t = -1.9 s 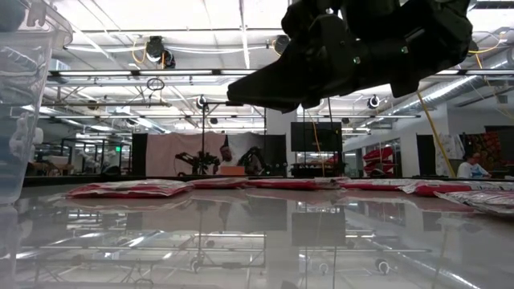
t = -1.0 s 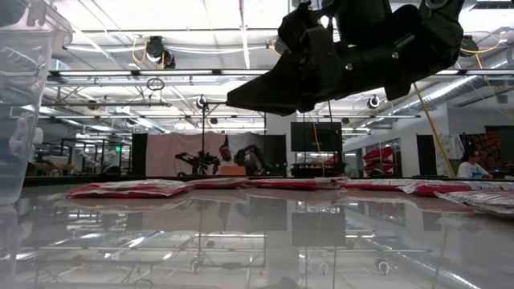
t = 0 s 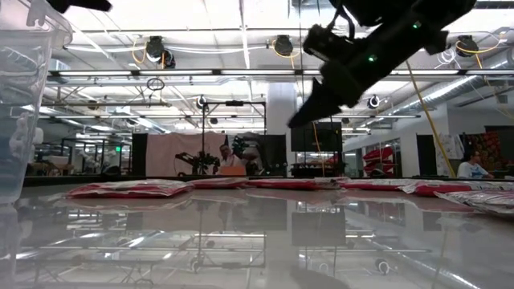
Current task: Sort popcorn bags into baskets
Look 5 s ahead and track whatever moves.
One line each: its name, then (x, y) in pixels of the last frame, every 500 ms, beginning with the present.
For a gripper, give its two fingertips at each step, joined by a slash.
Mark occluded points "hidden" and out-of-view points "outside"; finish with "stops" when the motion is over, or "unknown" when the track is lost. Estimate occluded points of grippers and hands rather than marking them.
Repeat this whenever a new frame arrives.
red popcorn bag: (292, 184) (292, 184) (292, 184) (292, 184) (292, 183) (284, 182) (279, 183) (278, 183) (282, 184) (296, 185) (312, 186)
robot's left gripper: (113, 9)/outside (169, 36)/(170, 34) (198, 56)/(201, 52) (218, 51)/(219, 45) (219, 51)/(220, 46) (220, 56)/(222, 51) (220, 58)/(222, 53) (250, 72)/(255, 67) (255, 89)/(261, 85) (249, 99)/(256, 96) (258, 102)/(263, 97)
robot's right gripper: (291, 125)/(294, 124) (312, 136)/(315, 135) (313, 150)/(319, 152) (320, 162)/(332, 168) (311, 183)/(324, 187) (304, 180)/(305, 180) (303, 161)/(303, 161) (299, 159)/(302, 160) (284, 189)/(287, 180) (293, 185)/(293, 185) (372, 156)/(369, 157)

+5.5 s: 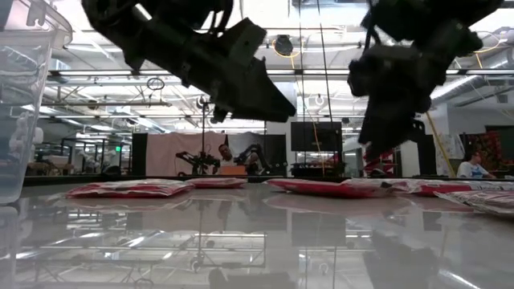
red popcorn bag: (328, 188) (328, 188) (321, 186) (322, 171) (316, 148) (312, 126) (313, 118) (304, 123) (284, 113) (248, 89) (216, 63)
robot's left gripper: (287, 117)/(293, 111) (284, 167)/(291, 166) (274, 182)/(281, 182) (270, 187)/(276, 186) (273, 137)/(277, 130) (260, 52)/(261, 43) (259, 53)/(259, 42) (277, 70)/(284, 47) (282, 77)/(285, 64) (267, 68)/(267, 66) (209, 22)/(209, 21)
robot's right gripper: (362, 142)/(370, 156) (359, 178)/(372, 190) (336, 169)/(344, 183) (316, 154)/(320, 163) (315, 145)/(316, 146) (322, 90)/(322, 90) (328, 90)/(328, 90) (316, 100)/(316, 100) (306, 93)/(306, 93) (304, 90)/(302, 92) (298, 65)/(298, 75)

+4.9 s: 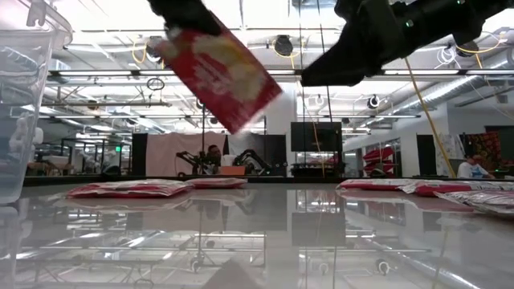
red popcorn bag: (219, 71) (207, 46) (203, 41) (198, 40) (197, 57) (200, 69) (201, 75) hidden hidden hidden hidden
robot's left gripper: (217, 35)/(217, 33) outside (182, 5)/(181, 1) outside (176, 12)/outside (199, 55)/(197, 42) (189, 67)/(188, 65) (139, 27)/(138, 23) outside outside outside
robot's right gripper: (302, 74)/(302, 82) (275, 36)/(277, 52) (250, 36)/(254, 54) (234, 43)/(234, 44) (234, 59)/(234, 59) (234, 67)/(234, 67) (235, 76)/(235, 76) (233, 63)/(236, 72) (237, 86)/(240, 93) (248, 100)/(250, 107) (248, 97)/(250, 104)

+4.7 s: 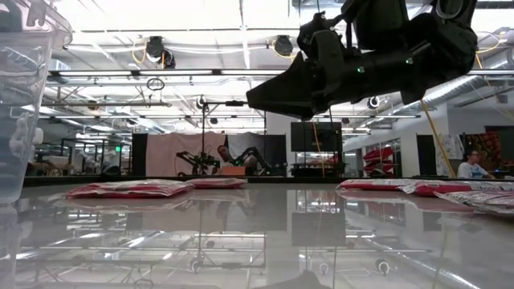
red popcorn bag: (385, 185) (385, 185) (385, 185) (385, 185) (385, 185) (385, 185) (385, 185) (385, 185) (385, 184) (379, 184) (365, 184)
robot's left gripper: outside outside outside outside outside (132, 39)/(128, 34) (163, 56)/(160, 52) (168, 63)/(167, 59) (171, 67)/(170, 64) (178, 52)/(177, 46) (215, 66)/(216, 62)
robot's right gripper: (248, 99)/(250, 106) (248, 97)/(250, 104) (248, 97)/(250, 104) (248, 97)/(250, 104) (251, 89)/(255, 96) (297, 111)/(301, 114) (366, 160)/(368, 157) (358, 173)/(358, 166) (363, 189)/(363, 184) (343, 179)/(343, 179) (328, 160)/(328, 160)

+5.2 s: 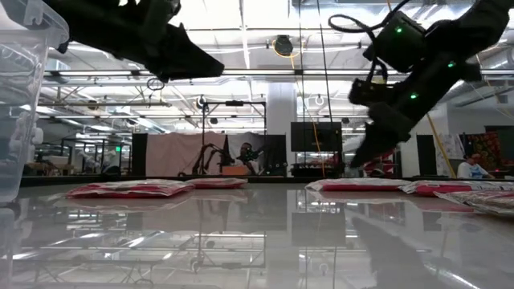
red popcorn bag: (359, 185) (359, 185) (345, 185) (329, 185) (329, 185) (328, 185) (323, 184) (317, 184) (311, 184) (308, 170) (305, 155)
red popcorn bag: (459, 188) (459, 188) (459, 188) (459, 188) (461, 189) (454, 189) (450, 189) (449, 189) (447, 189) (445, 190) (443, 190)
robot's left gripper: (222, 72)/(224, 68) (222, 78)/(225, 75) (221, 82)/(223, 79) (221, 84)/(223, 81) (221, 85)/(223, 82) (222, 87)/(224, 85) (222, 88)/(224, 85) (222, 88)/(224, 85) (223, 85)/(226, 82) (230, 58)/(233, 54) (267, 78)/(272, 78)
robot's right gripper: (352, 163)/(353, 163) (407, 175)/(414, 173) (394, 180)/(408, 186) (370, 160)/(372, 165) (392, 176)/(378, 161) (383, 180)/(367, 161) (374, 172)/(360, 158) (381, 184)/(365, 172) (360, 193)/(359, 192) (335, 145)/(335, 145) (325, 121)/(325, 121)

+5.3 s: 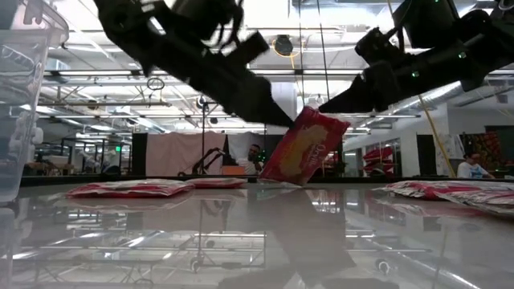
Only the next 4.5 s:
red popcorn bag: (304, 147) (303, 141) (289, 108) (260, 50) (257, 24) (260, 14) (267, 44) (287, 117) (280, 111) (267, 74)
robot's left gripper: (280, 117)/(291, 123) (289, 131)/(293, 134) (277, 94)/(278, 94) (241, 35)/(242, 33) (236, 6)/(236, 4) (235, 0)/outside (222, 14)/outside (228, 30)/(230, 16) (259, 46)/(264, 34) outside
robot's right gripper: (319, 108)/(319, 108) (317, 101)/(317, 101) (318, 54)/(319, 57) (319, 55)/(320, 65) (285, 51)/(289, 64) (266, 32)/(267, 33) (286, 65)/(286, 66) (323, 127)/(323, 128) (322, 137)/(322, 138) (300, 59)/(300, 60)

